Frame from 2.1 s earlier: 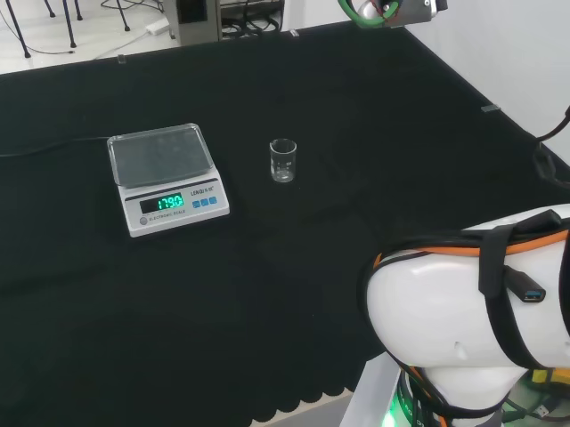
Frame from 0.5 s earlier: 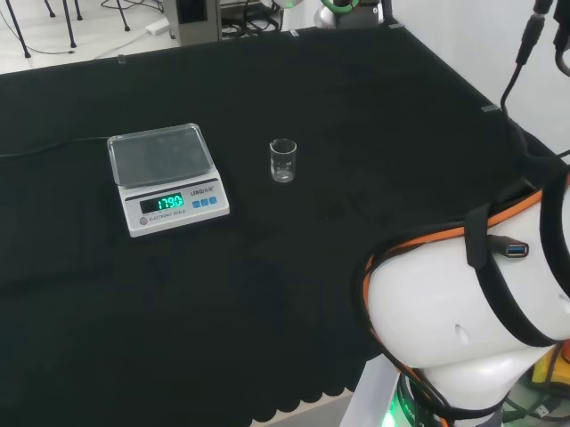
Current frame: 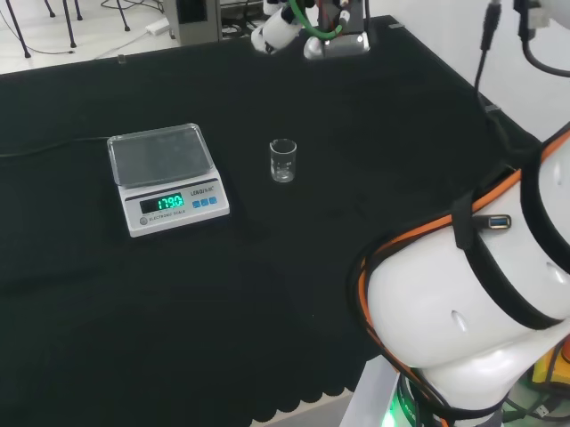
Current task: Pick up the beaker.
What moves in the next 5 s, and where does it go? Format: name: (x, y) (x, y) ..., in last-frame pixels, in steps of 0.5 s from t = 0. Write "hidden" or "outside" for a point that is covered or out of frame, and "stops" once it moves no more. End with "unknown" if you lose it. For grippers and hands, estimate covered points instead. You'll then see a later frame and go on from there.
robot's hand: (270, 28) (253, 48) (245, 76) (243, 93) (247, 105) (262, 116) (268, 132) (267, 140) (265, 146) (267, 153) (269, 156)

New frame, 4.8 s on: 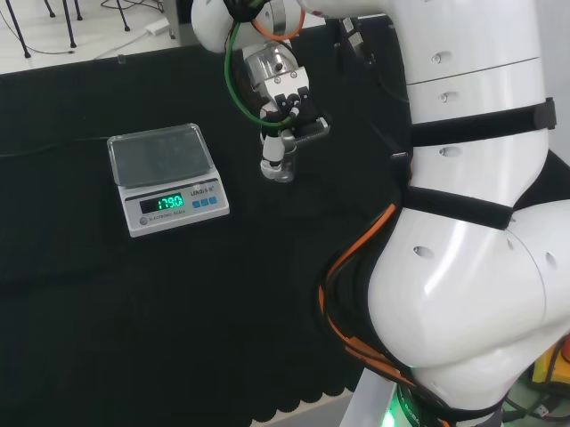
small clear glass beaker: (283, 161) (284, 162) (285, 170) (285, 170) (285, 170) (284, 170) (284, 170) (282, 169) (281, 167) (281, 156) (281, 140)
robot's hand: (268, 154) (268, 159) (270, 159) (270, 162) (276, 160) (282, 165) (284, 168) (279, 167) (277, 164) (278, 154) (278, 137)

